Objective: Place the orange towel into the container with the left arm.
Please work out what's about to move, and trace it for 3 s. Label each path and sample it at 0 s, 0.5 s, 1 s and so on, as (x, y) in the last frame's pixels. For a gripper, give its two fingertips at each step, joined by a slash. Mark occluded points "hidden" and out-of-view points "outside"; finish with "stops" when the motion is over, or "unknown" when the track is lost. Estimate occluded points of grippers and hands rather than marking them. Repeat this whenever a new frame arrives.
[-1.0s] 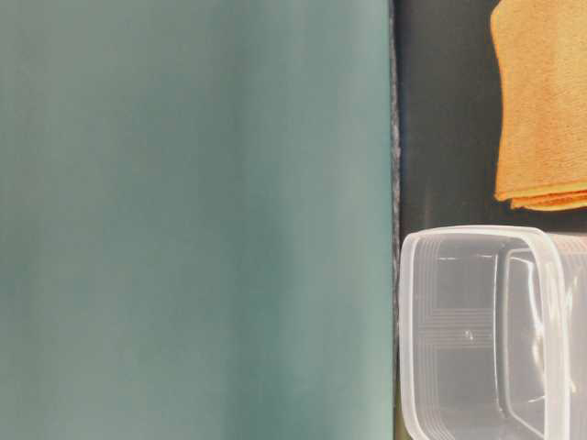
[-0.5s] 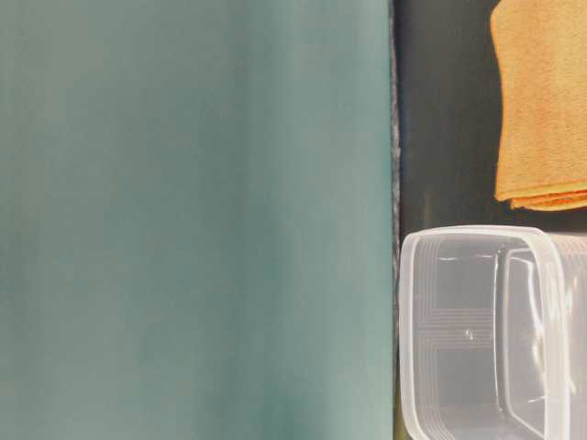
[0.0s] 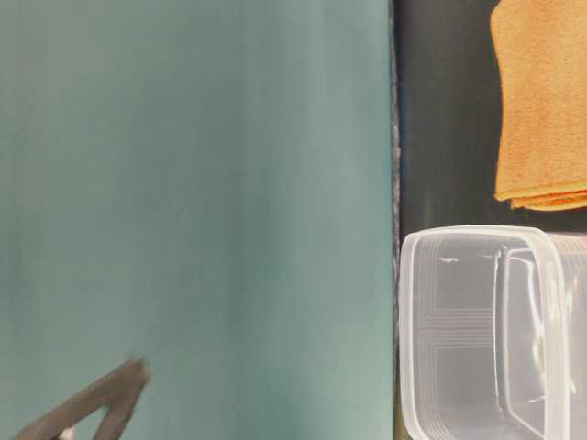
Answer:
orange towel: (548, 101) (548, 101) (548, 101) (551, 99) (553, 97) (478, 185) (384, 297)
black robot gripper: (141, 360)/(150, 372) (284, 216)/(289, 230) (486, 83)/(492, 99) (533, 64)/(536, 78) (578, 47)/(578, 59) (485, 154)/(487, 166) (357, 292)/(361, 305)

